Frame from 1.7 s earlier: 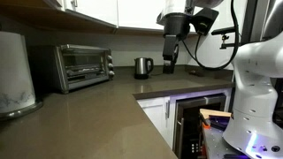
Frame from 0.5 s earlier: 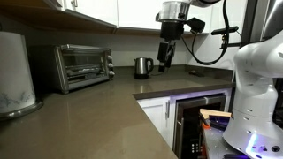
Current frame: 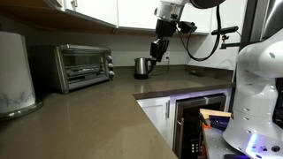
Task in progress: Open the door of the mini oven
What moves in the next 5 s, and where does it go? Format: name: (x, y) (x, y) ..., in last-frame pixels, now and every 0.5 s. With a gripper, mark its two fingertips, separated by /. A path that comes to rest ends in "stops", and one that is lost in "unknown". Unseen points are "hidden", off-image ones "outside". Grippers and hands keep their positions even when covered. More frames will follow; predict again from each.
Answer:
gripper: (158, 62)/(153, 64) (148, 54)/(147, 54) (138, 45)/(138, 45) (138, 46)/(138, 46) (137, 45)/(136, 45) (127, 40)/(127, 40) (118, 34)/(118, 34) (110, 35)/(110, 35) (106, 38)/(106, 38) (105, 36)/(104, 36) (99, 28)/(99, 28)

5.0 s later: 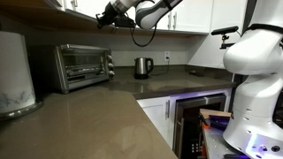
gripper: (99, 28)/(99, 28) (98, 37)/(98, 37) (93, 44)/(93, 44) (90, 47)/(89, 47) (89, 41)/(89, 41) (91, 37)/(91, 37) (92, 44)/(92, 44) (93, 47)/(93, 47) (94, 48)/(94, 48) (96, 40)/(96, 40) (95, 42)/(95, 42)

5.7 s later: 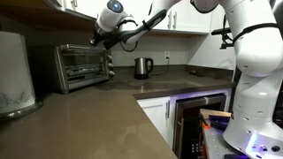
gripper: (95, 45)/(94, 45) (95, 46)/(95, 46) (97, 46)/(97, 46) (99, 44)/(99, 44) (99, 38)/(99, 38) (96, 41)/(96, 41) (95, 45)/(95, 45) (95, 46)/(95, 46) (94, 50)/(94, 50) (94, 48)/(94, 48) (91, 37)/(91, 37)

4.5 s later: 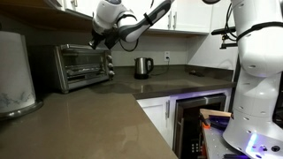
mini oven glass door: (87, 66) (87, 66) (87, 66) (87, 66) (88, 66) (90, 67) (91, 67) (92, 68) stops
gripper: (94, 48)/(94, 48) (91, 37)/(91, 37) (91, 43)/(91, 43) (90, 45)/(89, 45) (89, 49)/(88, 49) (92, 51)/(92, 51) (95, 49)/(94, 49) (96, 53)/(96, 53) (98, 54)/(97, 54) stops

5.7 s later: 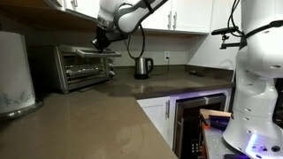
mini oven glass door: (93, 68) (94, 69) (95, 69) (95, 70) (96, 71) (97, 71) (98, 73) (99, 74) (100, 76) (101, 79) (103, 83)
gripper: (100, 53)/(100, 53) (102, 53)/(102, 53) (103, 54)/(103, 54) (104, 58)/(104, 58) (107, 59)/(107, 59) (108, 60)/(108, 60) (110, 62)/(110, 62) (111, 65)/(111, 65) (112, 69)/(112, 69) (112, 77)/(112, 77) (116, 80)/(116, 80)

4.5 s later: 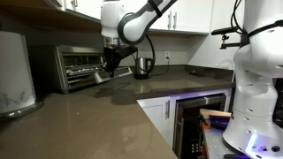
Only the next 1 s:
mini oven glass door: (101, 79) (103, 82) (103, 85)
gripper: (112, 77)/(112, 77) (116, 81)/(115, 81) (119, 68)/(119, 68)

